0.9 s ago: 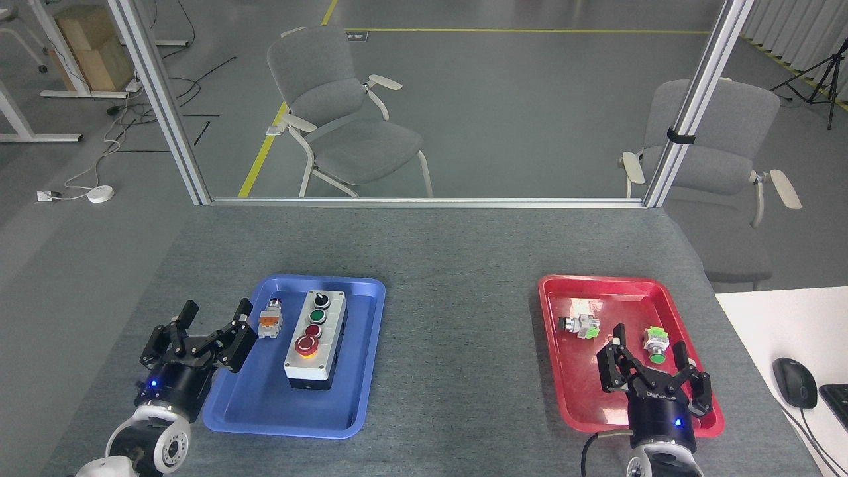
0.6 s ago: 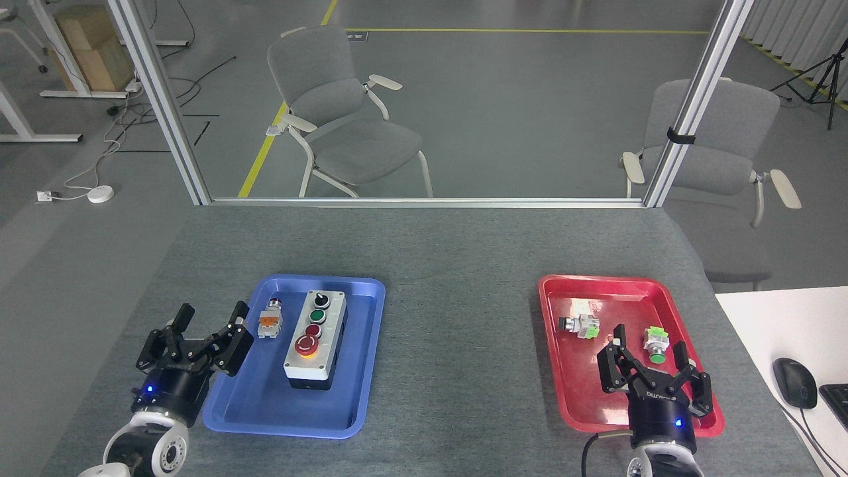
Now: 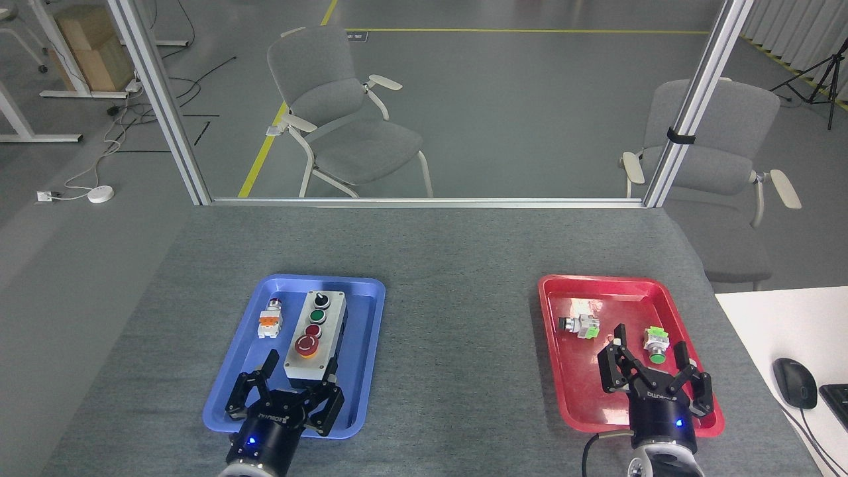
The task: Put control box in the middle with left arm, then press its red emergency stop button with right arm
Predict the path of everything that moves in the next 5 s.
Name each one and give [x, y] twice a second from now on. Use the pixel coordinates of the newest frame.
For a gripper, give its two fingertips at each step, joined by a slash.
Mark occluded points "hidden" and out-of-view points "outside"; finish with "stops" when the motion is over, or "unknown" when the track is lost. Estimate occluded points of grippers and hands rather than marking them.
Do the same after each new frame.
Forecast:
grey control box with buttons: [317, 338] [317, 338] [317, 338] [317, 338] [317, 338] [317, 337] [321, 332] [342, 315] [399, 321] [421, 331] [439, 339]
robot's left gripper: [273, 350]/[326, 355] [300, 361]/[351, 363] [253, 359]/[306, 357] [269, 363]/[321, 362] [278, 359]/[327, 357] [283, 351]/[331, 349] [311, 340]/[311, 340] [320, 318]/[320, 318] [405, 331]/[405, 331] [404, 330]/[404, 330] [433, 347]/[433, 347]

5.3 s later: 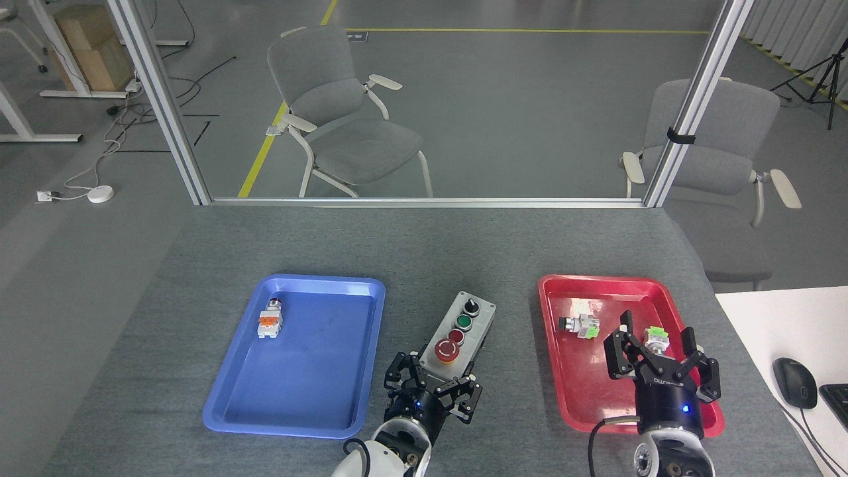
grey control box with buttons: [458, 342] [470, 355] [468, 363] [466, 370] stops
robot's left gripper: [450, 350]/[450, 350] [441, 358]/[480, 373] [439, 362]/[487, 380] [382, 388]/[433, 410] [250, 322]/[304, 325] [218, 305]/[270, 298] [220, 293]/[271, 286] [224, 294]/[274, 288] [226, 338]/[276, 333] [228, 351]/[278, 346] [228, 352]/[278, 345]
robot's right gripper: [683, 325]/[627, 311] [686, 325]/[629, 312] [687, 327]/[630, 314] [671, 317]/[647, 311] [623, 281]/[623, 281] [491, 312]/[491, 312] [457, 350]/[457, 350] [453, 360]/[453, 360] [480, 354]/[437, 372] [597, 281]/[547, 276] [655, 324]/[603, 313]

